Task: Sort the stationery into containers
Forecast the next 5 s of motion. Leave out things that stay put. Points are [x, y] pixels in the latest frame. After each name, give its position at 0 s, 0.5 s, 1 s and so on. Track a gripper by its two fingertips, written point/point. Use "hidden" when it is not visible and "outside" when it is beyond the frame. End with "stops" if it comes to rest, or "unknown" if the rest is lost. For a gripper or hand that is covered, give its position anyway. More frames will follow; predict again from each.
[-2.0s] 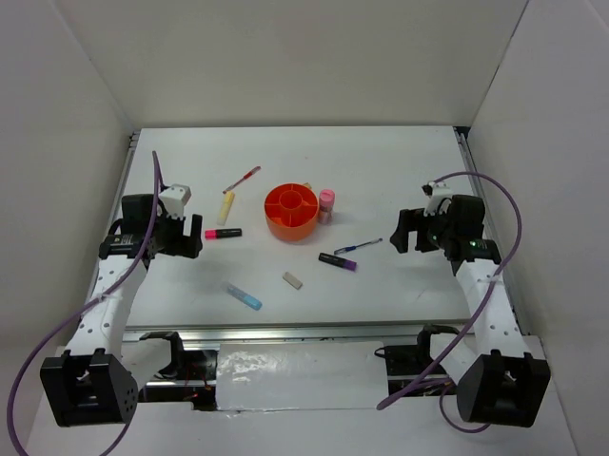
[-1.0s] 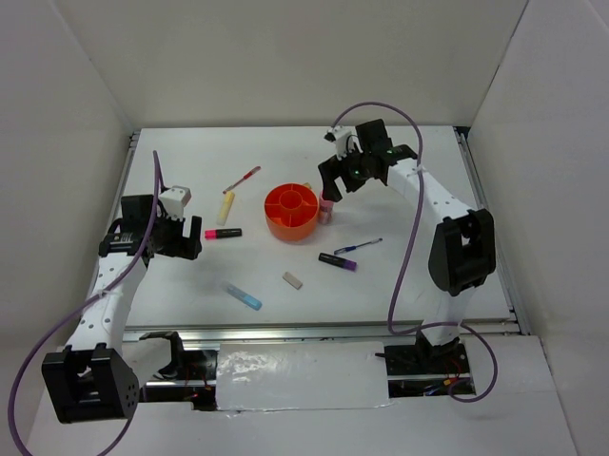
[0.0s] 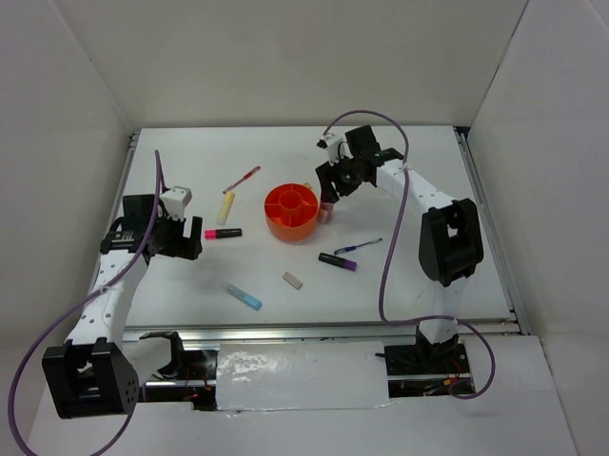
pink-capped bottle: [326, 206] [327, 205] [339, 162] [299, 173] [294, 180] [293, 189] [292, 195] [293, 202] stops
robot's left gripper: [171, 241]/[200, 248] [171, 242]/[200, 249] [169, 240]/[199, 247] [167, 240]/[197, 246] [167, 240]/[197, 246] [167, 240]/[197, 246] [167, 240]/[197, 246] [167, 240]/[196, 246] [168, 239]/[197, 246] [190, 163]/[207, 167] [237, 152]/[252, 158]
robot's right gripper: [322, 200]/[335, 191] [324, 200]/[333, 192] [335, 162]/[345, 153] [290, 172]/[300, 160] [288, 177]/[298, 166] [287, 186]/[296, 175] [286, 193]/[295, 183] [286, 198]/[295, 189] [283, 200]/[298, 186] [340, 164]/[359, 154] [355, 190]/[374, 185]

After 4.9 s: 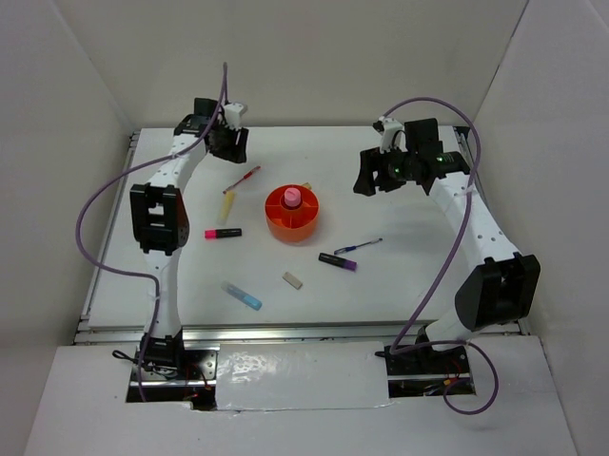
red pen: [242, 180] [242, 180] [244, 180] [241, 171] [235, 141] [256, 155] [273, 167] [278, 174] [280, 185] [282, 196] [283, 197]
yellow highlighter: [226, 208] [226, 208] [227, 211] [236, 222] stops
robot's left gripper: [230, 154]/[245, 160] [244, 168]/[259, 174] [248, 177]/[250, 178] [245, 175]/[247, 176] [237, 133]/[238, 134] [264, 158]/[265, 159] [275, 160]/[276, 161] [279, 167]/[280, 168] [280, 180]/[281, 181] [275, 182]/[283, 187] [253, 148]/[264, 157]
robot's right gripper: [354, 189]/[373, 183] [356, 191]/[374, 186] [355, 192]/[372, 186] [353, 193]/[370, 187] [354, 196]/[371, 190] [356, 198]/[373, 192] [354, 199]/[372, 194] [355, 201]/[372, 196] [354, 202]/[372, 197] [356, 203]/[373, 198] [362, 218]/[369, 211]

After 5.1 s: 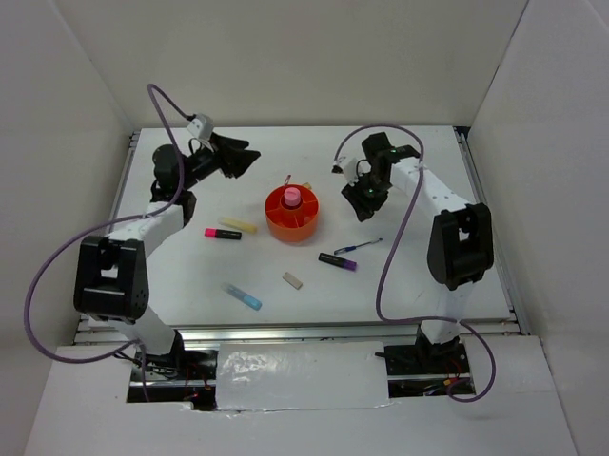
blue pen: [358, 246] [358, 246] [358, 246] [359, 246] [363, 245] [380, 248] stops
robot's left gripper: [248, 143]/[259, 152] [210, 153]/[222, 158] [206, 155]/[217, 161] [203, 155]/[215, 160] [201, 154]/[213, 159] [202, 157]/[214, 162] [198, 161]/[211, 165] [195, 163]/[208, 167] stops
robot's right gripper: [360, 221]/[366, 213] [356, 250]/[358, 241] [355, 247]/[356, 238] [361, 249]/[362, 240] [367, 248]/[368, 246] [385, 257]/[388, 248] [368, 243]/[374, 232] [364, 248]/[368, 241] [365, 244]/[367, 241] [370, 249]/[374, 243] [372, 248]/[375, 245]

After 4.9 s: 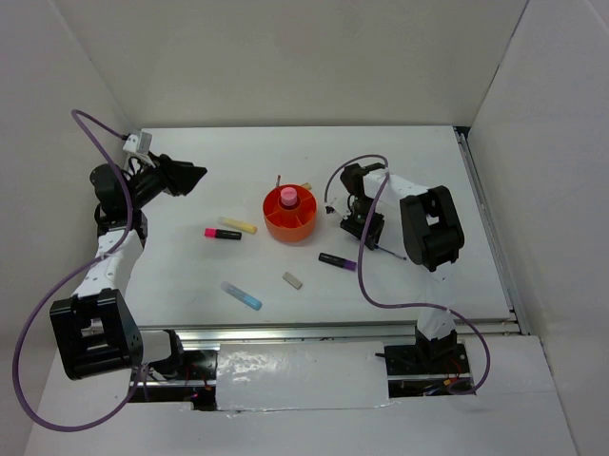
blue pen: [383, 249] [375, 244] [347, 154] [297, 147] [281, 159] [278, 173] [275, 184] [273, 187] [274, 193] stops
robot's left gripper: [192, 163]/[205, 168] [189, 163]/[203, 168] [176, 166]/[191, 170] [169, 176]/[185, 179] [163, 182]/[179, 184] [162, 185]/[177, 186] [158, 187]/[173, 187] [157, 186]/[172, 187] [158, 187]/[173, 189] [182, 205]/[193, 212] [214, 216]/[220, 226]
robot's right gripper: [372, 249]/[375, 244] [368, 239]/[368, 239] [356, 131]/[356, 131] [293, 134]/[293, 134] [283, 144]/[283, 144] [278, 162]/[278, 162] [273, 174]/[273, 174] [272, 177]/[276, 177] [268, 178]/[282, 178] [309, 134]/[324, 133] [346, 167]/[361, 164]

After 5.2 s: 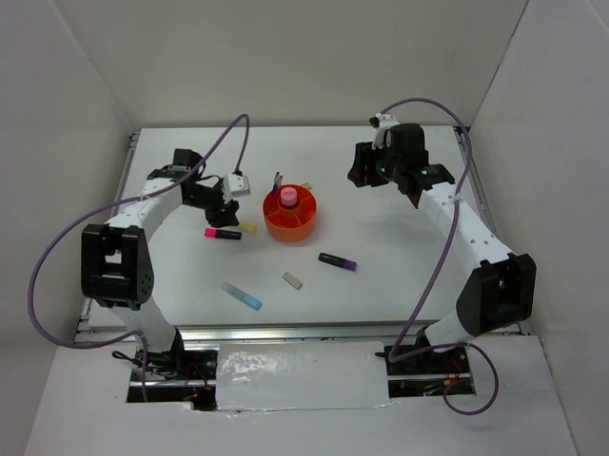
yellow highlighter: [238, 225] [238, 225] [238, 225] [239, 223] [242, 185] [259, 146] [300, 157] [304, 168] [305, 174] [306, 183] [302, 194]
robot's left gripper: [235, 210]/[238, 223] [250, 213]/[248, 228] [254, 221]/[252, 235] [254, 225]/[253, 232] [248, 167]/[249, 174] [272, 125]/[275, 131] [308, 138]/[309, 144] [312, 152]/[313, 155] [313, 158]/[314, 161] [316, 163]/[317, 166] [313, 153]/[314, 159]
robot's right gripper: [350, 175]/[364, 172] [360, 175]/[376, 173] [364, 176]/[379, 175] [364, 176]/[379, 175] [365, 177]/[380, 175] [367, 178]/[381, 177] [367, 180]/[381, 179] [366, 182]/[380, 182] [365, 186]/[378, 186] stops

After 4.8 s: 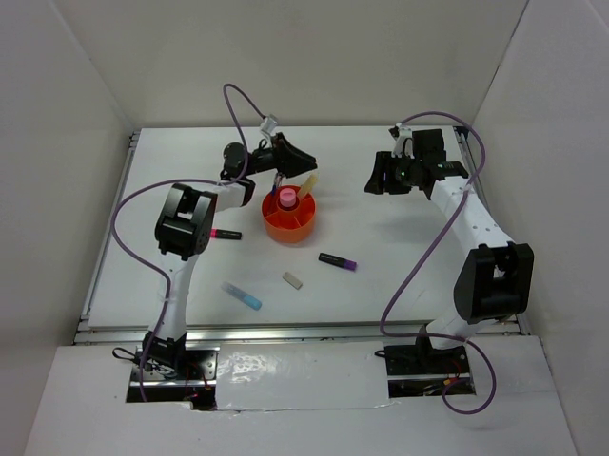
light blue highlighter: [242, 295] [242, 295] [242, 295] [242, 295] [242, 295] [242, 295] [242, 296] [262, 281] [283, 194] [298, 152] [303, 162]
robot's left gripper: [315, 160]/[316, 165] [285, 134]/[286, 142] [223, 161]/[228, 175] [226, 260]/[224, 274] [252, 284]/[243, 299] [263, 295]/[254, 309] [261, 297]/[254, 309] [259, 297]/[255, 305] [300, 167]/[301, 178] [305, 136]/[307, 142] [307, 150]/[309, 156]
robot's right gripper: [366, 189]/[380, 189] [365, 191]/[379, 190] [346, 243]/[357, 236] [341, 266]/[350, 256] [352, 259]/[364, 250] [363, 255]/[376, 247] [367, 253]/[380, 246] stops

